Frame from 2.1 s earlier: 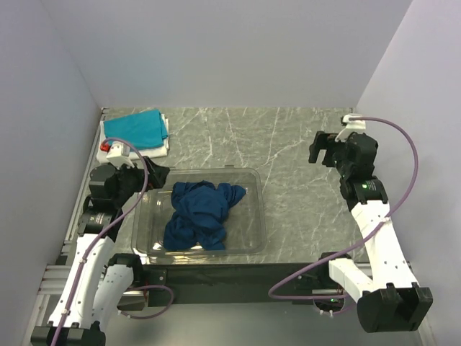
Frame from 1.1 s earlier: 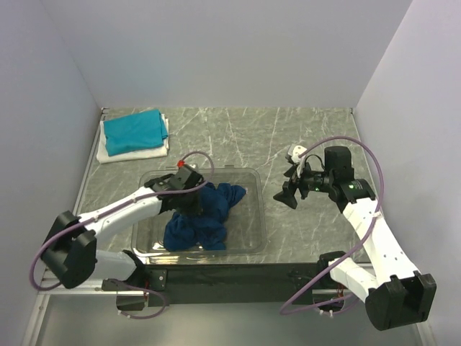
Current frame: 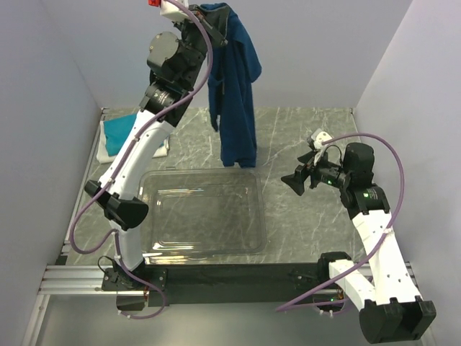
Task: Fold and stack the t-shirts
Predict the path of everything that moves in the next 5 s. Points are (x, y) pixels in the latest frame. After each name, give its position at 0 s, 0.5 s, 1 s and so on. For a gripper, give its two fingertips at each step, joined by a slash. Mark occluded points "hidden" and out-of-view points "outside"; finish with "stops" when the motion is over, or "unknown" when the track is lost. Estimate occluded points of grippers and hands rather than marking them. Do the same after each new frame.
dark blue t-shirt: (234, 83) (219, 106) (227, 138) (226, 145) stops
clear plastic bin: (200, 212) (200, 212) (200, 212) (200, 212) (201, 213) (231, 194) (267, 168) (303, 141) (322, 139) (332, 142) (331, 145)
robot's left gripper: (226, 5)/(226, 5) (228, 46)/(228, 46) (205, 108)/(228, 105) (145, 143)/(170, 137) (135, 167)/(158, 156) (130, 163)/(153, 152) (132, 159)/(156, 149) (137, 158)/(160, 148) (142, 158)/(166, 149) (152, 156)/(176, 149) (153, 156)/(177, 149)
robot's right gripper: (282, 177)/(297, 159) (279, 190)/(293, 175) (266, 205)/(278, 193) (249, 206)/(266, 199) (251, 202)/(255, 201) (272, 184)/(273, 184) (320, 169)/(322, 170) (340, 179)/(341, 180) (349, 182)/(349, 184) (352, 187)/(352, 189) (352, 162)/(355, 183)

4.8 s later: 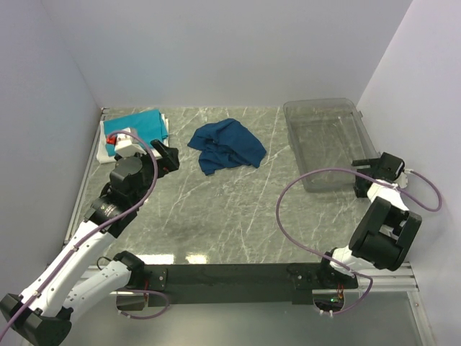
dark blue t-shirt: (226, 146) (226, 146) (226, 146) (226, 146) (226, 146) (224, 144) (222, 142) (220, 140) (216, 148) (212, 156) (216, 168)
robot's left gripper: (152, 156)/(176, 148) (159, 157)/(182, 151) (179, 158)/(199, 150) (204, 141)/(217, 132) (230, 149)/(241, 143) (232, 148)/(239, 145) (234, 144)/(234, 144) (225, 127)/(225, 127) (214, 136)/(214, 136) (207, 146)/(207, 146) (197, 158)/(202, 154)
robot's right gripper: (354, 165)/(355, 186) (350, 166)/(358, 187) (297, 170)/(310, 169) (260, 163)/(269, 152) (275, 162)/(285, 154) (275, 165)/(285, 158) (276, 168)/(286, 160) (277, 175)/(285, 165) (252, 168)/(260, 158) (231, 164)/(238, 158) (238, 162)/(238, 162)

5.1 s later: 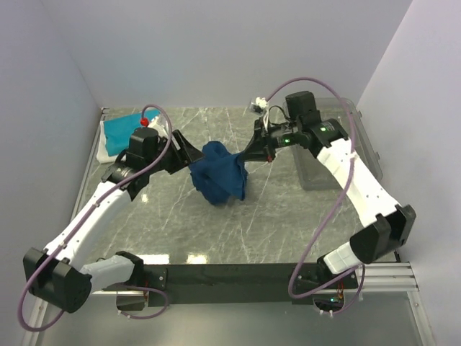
dark blue t-shirt: (220, 173) (226, 176) (229, 174) (227, 175) (220, 175) (207, 170) (203, 168) (204, 144) (218, 133) (212, 193) (212, 217)
robot's left gripper: (191, 161)/(204, 155) (189, 166)/(205, 176) (221, 183)/(238, 196) (230, 172)/(230, 172) (200, 134)/(200, 134) (194, 133)/(194, 133) (187, 129)/(187, 129) (159, 119)/(159, 119) (83, 80)/(83, 80) (149, 116)/(149, 116) (161, 139)/(161, 139)
robot's right gripper: (239, 158)/(239, 158) (235, 152)/(235, 152) (235, 144)/(235, 144) (235, 145)/(235, 145) (243, 159)/(245, 148) (239, 182)/(240, 168) (222, 170)/(224, 161) (236, 129)/(236, 129) (277, 100)/(277, 100) (251, 159)/(251, 158) (228, 198)/(228, 187)

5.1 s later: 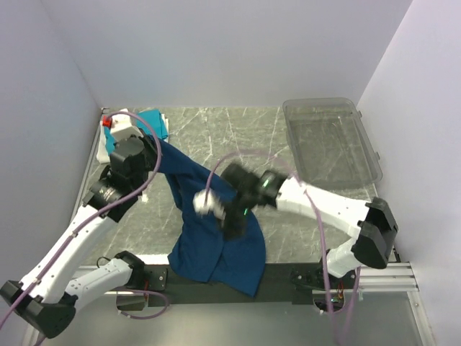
dark blue t-shirt: (212, 224) (212, 223) (211, 223) (211, 223) (210, 223) (209, 224) (209, 224) (210, 217) (207, 203) (194, 180) (192, 163)
robot's left gripper: (150, 137)/(150, 137) (140, 138)/(140, 138) (137, 144)/(137, 144) (134, 146)/(134, 146) (127, 150)/(127, 150) (125, 151)/(125, 151) (123, 155)/(123, 155) (123, 155)/(123, 155) (118, 143)/(118, 143) (80, 121)/(80, 121) (45, 102)/(45, 102)
robot's right gripper: (224, 239)/(220, 227) (189, 267)/(184, 253) (178, 274)/(176, 260) (177, 266)/(177, 266) (187, 256)/(187, 256) (185, 272)/(184, 257) (177, 262)/(177, 259) (208, 218)/(208, 218) (265, 176)/(265, 176) (285, 125)/(285, 125) (321, 100)/(321, 100)

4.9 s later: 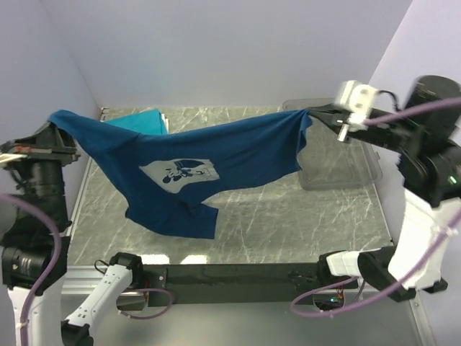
dark blue t-shirt: (189, 164) (202, 160) (204, 201) (209, 210) (211, 200) (212, 190) stops
robot's left gripper: (62, 109)/(62, 109) outside (107, 95)/(107, 95) (153, 139)/(153, 139) (151, 116)/(151, 116) (153, 111)/(153, 111) (142, 103)/(159, 93) (118, 145)/(135, 131) (140, 210)/(149, 193) (146, 233)/(154, 215) (143, 241)/(152, 225)
robot's right gripper: (306, 109)/(306, 109) (351, 81)/(351, 81) (292, 121)/(292, 121) (275, 151)/(275, 151) (278, 130)/(278, 130) (280, 126)/(280, 126) (274, 118)/(285, 111) (276, 174)/(281, 162) (287, 214)/(291, 202) (288, 229)/(290, 217) (288, 226)/(290, 214)

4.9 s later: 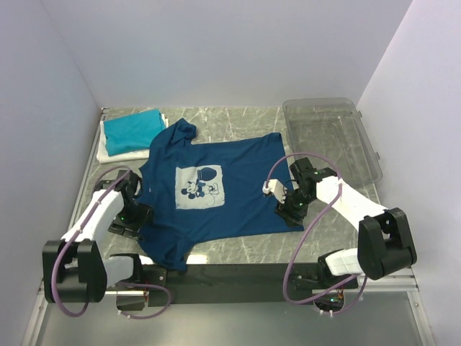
dark blue t-shirt: (211, 190) (211, 190) (212, 189) (212, 189) (210, 183) (208, 176) (206, 131) (190, 104) (195, 152) (202, 158) (186, 101)
robot's left gripper: (143, 240)/(151, 224) (143, 244)/(151, 229) (151, 237)/(151, 237) (152, 219)/(152, 219) (151, 220)/(151, 220) (144, 202)/(144, 202) (128, 103)/(128, 103) (94, 36)/(94, 36) (138, 162)/(138, 162) (141, 179)/(141, 179) (90, 9)/(90, 9)
robot's right gripper: (288, 226)/(290, 214) (287, 227)/(290, 215) (286, 227)/(288, 216) (289, 234)/(290, 222) (292, 227)/(293, 223) (287, 206)/(287, 206) (278, 112)/(278, 112) (309, 50)/(309, 50) (293, 182)/(293, 182) (289, 166)/(289, 166) (306, 35)/(306, 35)

